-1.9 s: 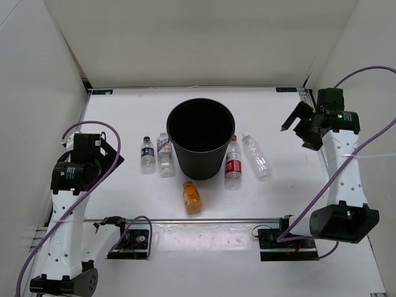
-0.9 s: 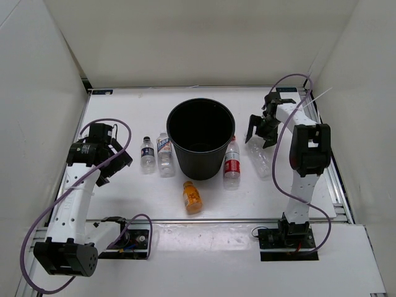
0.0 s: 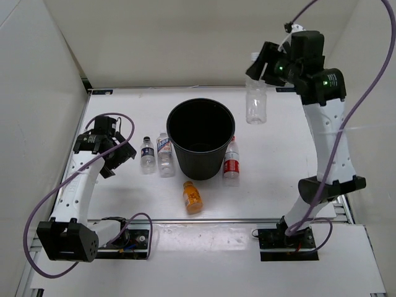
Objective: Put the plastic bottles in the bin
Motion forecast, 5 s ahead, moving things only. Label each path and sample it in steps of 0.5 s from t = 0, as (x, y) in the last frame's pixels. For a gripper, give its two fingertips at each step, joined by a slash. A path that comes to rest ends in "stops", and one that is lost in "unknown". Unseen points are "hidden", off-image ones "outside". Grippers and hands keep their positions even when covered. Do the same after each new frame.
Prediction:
clear unlabeled bottle: (256, 90) (222, 123) (204, 141) stops
red-label bottle with red cap: (231, 162) (232, 163) (232, 163) (231, 163) (245, 149) (222, 85) (194, 133) (193, 136) stops
small bottle with black cap: (147, 155) (147, 155) (147, 155) (147, 155) (147, 155) (147, 155) (147, 155) (146, 154) (137, 133) (192, 135) (211, 140)
robot's left gripper: (114, 173)/(132, 158) (117, 174)/(135, 160) (118, 177)/(135, 163) (120, 181)/(138, 167) (120, 177)/(139, 165) (126, 175)/(145, 162) (132, 161)/(150, 150) (139, 163)/(153, 155) (135, 147)/(147, 140) (180, 103)/(196, 102) (135, 116)/(155, 107)
robot's right gripper: (247, 73)/(262, 77) (195, 94)/(217, 90) (254, 114)/(277, 120) (228, 156)/(245, 162) (235, 157)/(246, 161) (224, 65)/(237, 65) (209, 93)/(232, 90) (217, 101)/(240, 97) (220, 109)/(242, 105) (237, 112)/(257, 117) (248, 106)/(268, 113)

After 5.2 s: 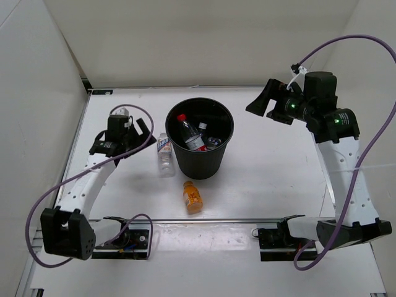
blue-label bottle with white cap: (165, 155) (165, 155) (165, 156) (164, 124) (181, 85) (214, 128) (210, 129) stops
orange juice bottle: (192, 198) (192, 198) (192, 198) (192, 198) (192, 198) (192, 198) (193, 198) (193, 197) (186, 198) (184, 196) (187, 194)
robot's left gripper: (137, 148)/(154, 139) (152, 152)/(165, 144) (165, 156)/(177, 150) (144, 125)/(155, 119) (195, 93)/(209, 92) (172, 84)/(195, 81) (116, 144)/(140, 136) (105, 161)/(129, 151) (102, 163)/(126, 153) (104, 167)/(128, 158) (102, 168)/(126, 159)
robot's right gripper: (247, 107)/(267, 114) (246, 107)/(264, 112) (245, 108)/(263, 113) (241, 116)/(259, 122) (241, 127)/(258, 134) (234, 153)/(251, 155) (207, 207)/(223, 197) (183, 197)/(200, 188) (189, 200)/(193, 198) (190, 205)/(208, 192) (184, 199)/(200, 186)

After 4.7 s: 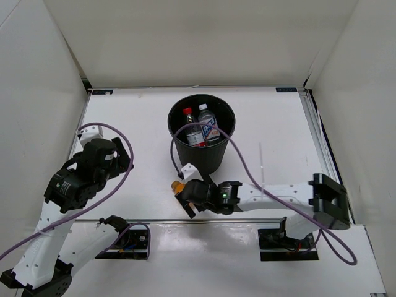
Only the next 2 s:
orange juice bottle: (185, 196) (189, 193) (196, 197) (216, 130) (206, 135)
robot's left gripper: (104, 167)/(128, 158) (102, 168)/(126, 160) (102, 169)/(126, 160) (101, 179)/(124, 168) (106, 177)/(129, 167)
robot's right gripper: (188, 206)/(205, 191) (182, 196)/(198, 183) (190, 204)/(201, 195) (198, 151)/(214, 143) (198, 123)/(222, 116)

